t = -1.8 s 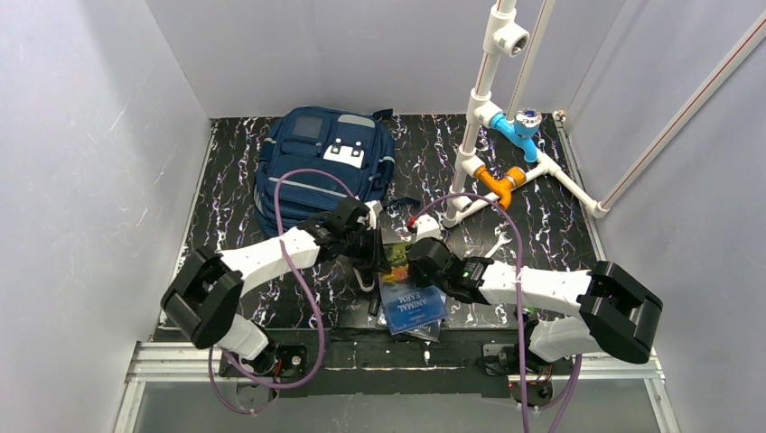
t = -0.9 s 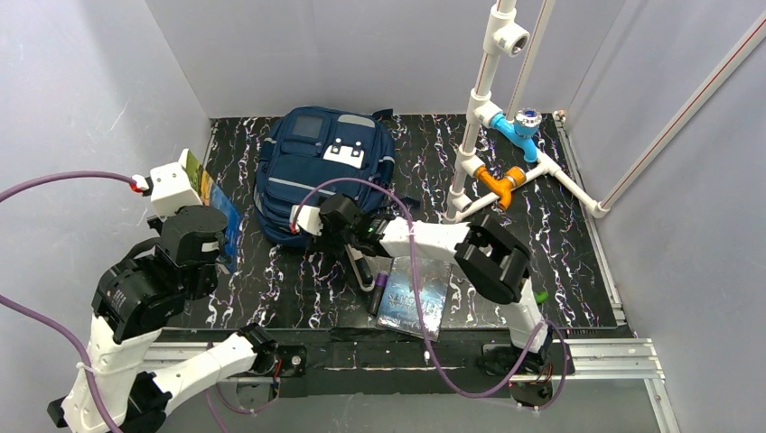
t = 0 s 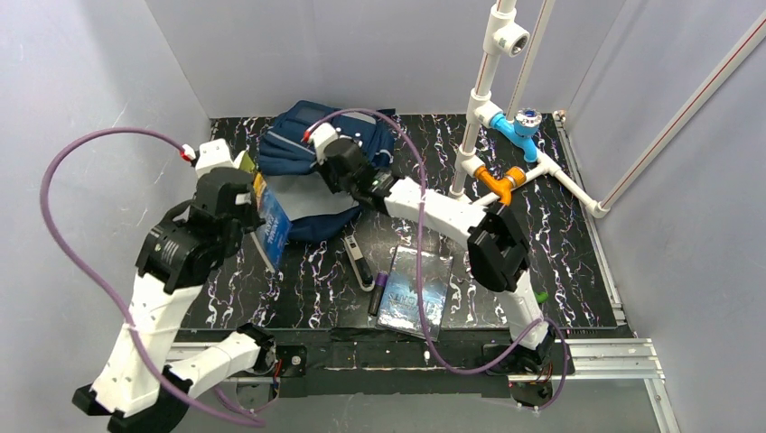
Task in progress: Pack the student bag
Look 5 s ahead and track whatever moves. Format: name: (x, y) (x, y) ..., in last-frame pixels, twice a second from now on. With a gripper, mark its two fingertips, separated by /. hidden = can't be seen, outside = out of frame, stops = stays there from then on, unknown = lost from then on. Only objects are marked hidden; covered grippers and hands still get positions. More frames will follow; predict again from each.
Animal Farm book: (262, 214) (291, 205) (304, 184) (304, 175) (308, 167) hidden hidden hidden hidden hidden hidden
left gripper: (260, 203)/(251, 209) (271, 196)/(265, 204) (282, 184)/(276, 193) (282, 173)/(276, 182) (289, 161)/(285, 170) (299, 152)/(295, 163) (294, 153)/(295, 175) (301, 173)/(283, 201) (309, 219)/(287, 236) (354, 247)/(334, 256) (376, 247)/(356, 254)
right gripper: (326, 187)/(330, 179) (334, 171)/(338, 164) (332, 162)/(336, 156) (329, 157)/(334, 151) (329, 156)/(334, 150) (329, 155)/(334, 149) (328, 155)/(333, 149) (325, 163)/(332, 155) (363, 192)/(360, 169) (413, 263)/(399, 232) (415, 272)/(406, 247)

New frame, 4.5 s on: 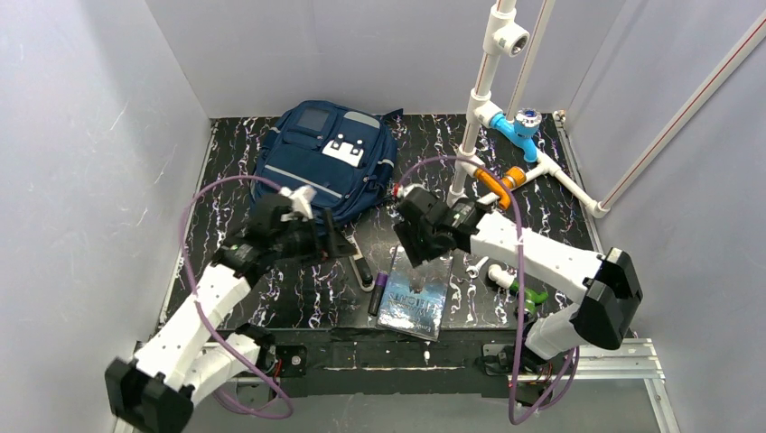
glossy dark blue book: (414, 293) (413, 293) (412, 292) (411, 289) (407, 279) (406, 275) (407, 276) (402, 279) (387, 280) stops
left gripper: (356, 248)/(335, 256) (376, 247)/(357, 254) (397, 246)/(378, 253) (416, 242)/(398, 248) (428, 231)/(410, 235) (444, 233)/(426, 239) (448, 243)/(430, 249) (435, 244)/(421, 247) (411, 275)/(396, 272) (380, 249)/(363, 252) (373, 291)/(353, 297)
right gripper: (414, 266)/(400, 234) (415, 272)/(407, 247) (416, 278)/(413, 260) (416, 282)/(419, 269) (417, 285)/(419, 268) (426, 304)/(424, 278) (433, 309)/(431, 280) (433, 312)/(430, 280) (433, 311)/(429, 281) (426, 301)/(425, 277) (420, 295)/(420, 274)

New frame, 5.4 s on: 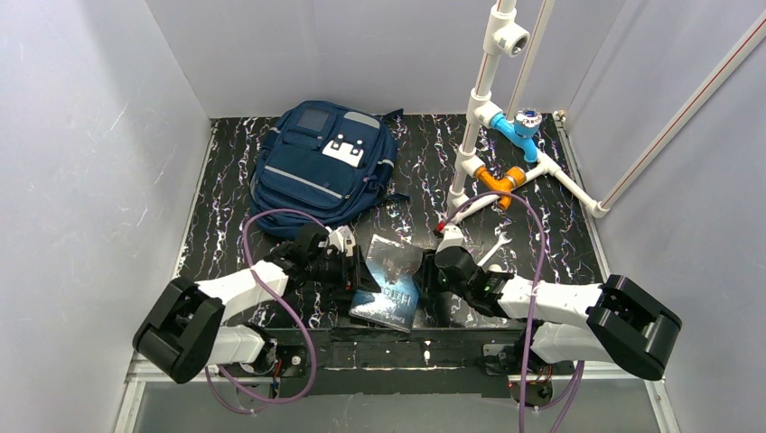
glossy dark blue book: (390, 282) (396, 274) (395, 264) (393, 261) (379, 238) hidden hidden (254, 206) (260, 191) (277, 182) (288, 172)
left gripper: (381, 291)/(358, 294) (398, 281)/(375, 282) (399, 260)/(384, 260) (396, 261)/(383, 259) (366, 231)/(354, 231) (278, 217)/(268, 219) (252, 204)/(243, 208) (260, 202)/(252, 208) (265, 191)/(258, 200) (281, 178)/(273, 189) (291, 170)/(283, 180)
right gripper: (419, 295)/(419, 273) (420, 293)/(419, 270) (421, 297)/(420, 274) (420, 300)/(418, 276) (399, 281)/(395, 256) (328, 250)/(327, 236) (307, 235)/(310, 227) (316, 204)/(321, 196) (327, 171)/(332, 164) (325, 159)/(329, 152) (326, 154)/(331, 147)

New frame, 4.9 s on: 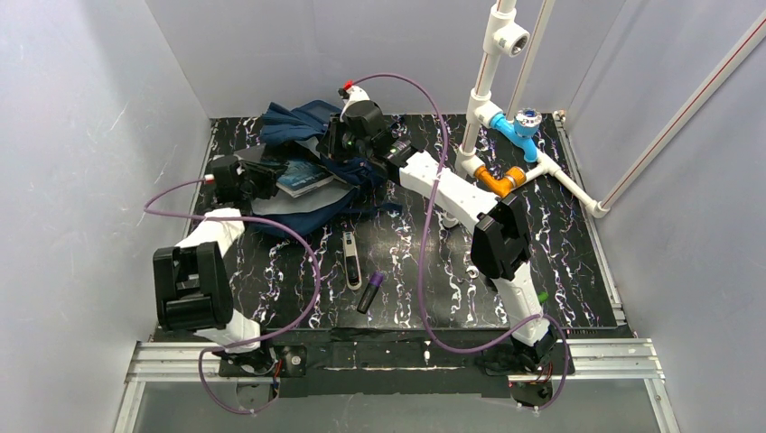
glossy dark blue book: (285, 172) (300, 171) (308, 169) (310, 169) (311, 169) hidden hidden hidden hidden hidden hidden
left gripper: (287, 171)/(279, 182) (307, 164)/(300, 174) (318, 156)/(311, 177) (326, 165)/(309, 195) (321, 186)/(302, 207) (331, 174)/(314, 191) (332, 185)/(312, 205) (325, 180)/(303, 212) (329, 155)/(312, 182) (325, 156)/(304, 187) (315, 173)/(305, 185)
right gripper: (326, 154)/(330, 147) (326, 153)/(331, 146) (329, 150)/(334, 143) (332, 151)/(337, 144) (328, 156)/(333, 148) (331, 158)/(336, 151) (333, 162)/(338, 155) (338, 170)/(343, 163) (342, 181)/(346, 174) (341, 187)/(345, 179) (341, 196)/(341, 182)

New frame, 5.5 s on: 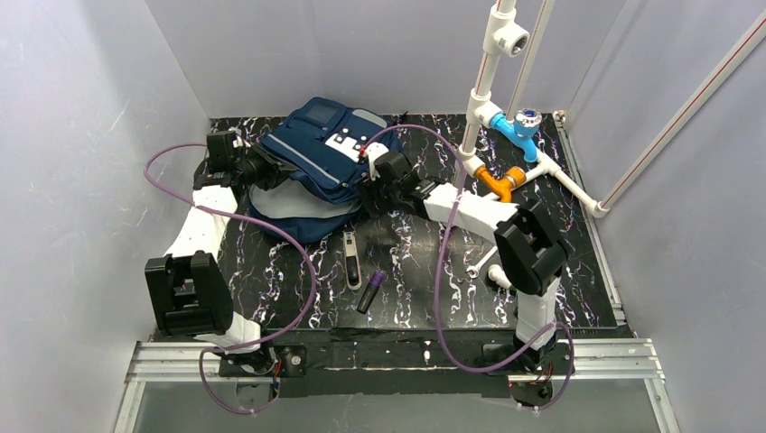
left gripper: (296, 170)/(285, 181) (286, 178)/(274, 198) (279, 186)/(267, 214) (293, 203)/(282, 221) (306, 217)/(296, 229) (318, 225)/(303, 239) (329, 232)/(310, 248) (334, 237)/(316, 249) (339, 239)/(323, 249) (340, 235)/(326, 246) (343, 233)/(330, 243)
right gripper: (367, 213)/(360, 195) (369, 209)/(363, 194) (368, 207)/(365, 195) (358, 216)/(355, 202) (348, 223)/(346, 209) (343, 225)/(341, 210) (342, 227)/(339, 212) (354, 222)/(350, 210) (361, 217)/(357, 208) (357, 214)/(353, 206) (356, 213)/(352, 205)

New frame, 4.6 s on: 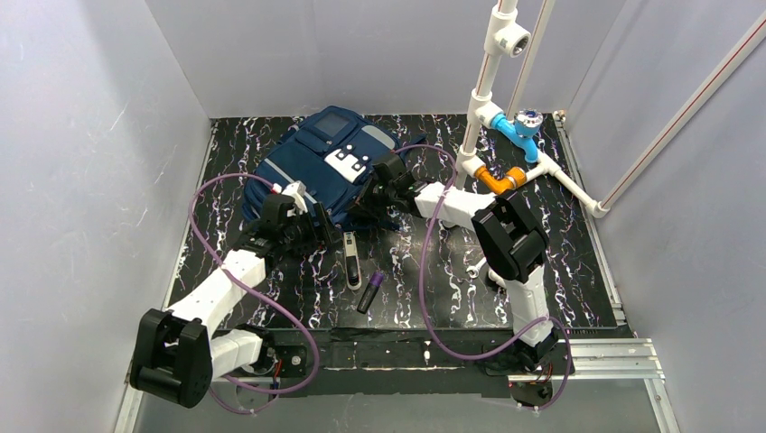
navy blue backpack: (322, 172) (320, 172) (320, 172) (318, 171) (317, 171) (327, 173) (336, 173) stops
left gripper: (340, 234)/(326, 245) (343, 232)/(331, 243) (355, 223)/(348, 232) (357, 215)/(351, 224) (338, 218)/(332, 227) (307, 237)/(299, 245) (309, 236)/(298, 244) (314, 236)/(302, 243) (317, 233)/(302, 242) (319, 227)/(302, 240) (326, 227)/(309, 238)
right gripper: (357, 214)/(353, 206) (356, 213)/(352, 205) (357, 213)/(353, 205) (358, 212)/(354, 204) (355, 212)/(351, 203) (368, 206)/(367, 195) (375, 189)/(373, 178) (354, 201)/(353, 178) (350, 214)/(346, 193) (355, 223)/(348, 212) (358, 222)/(351, 213)

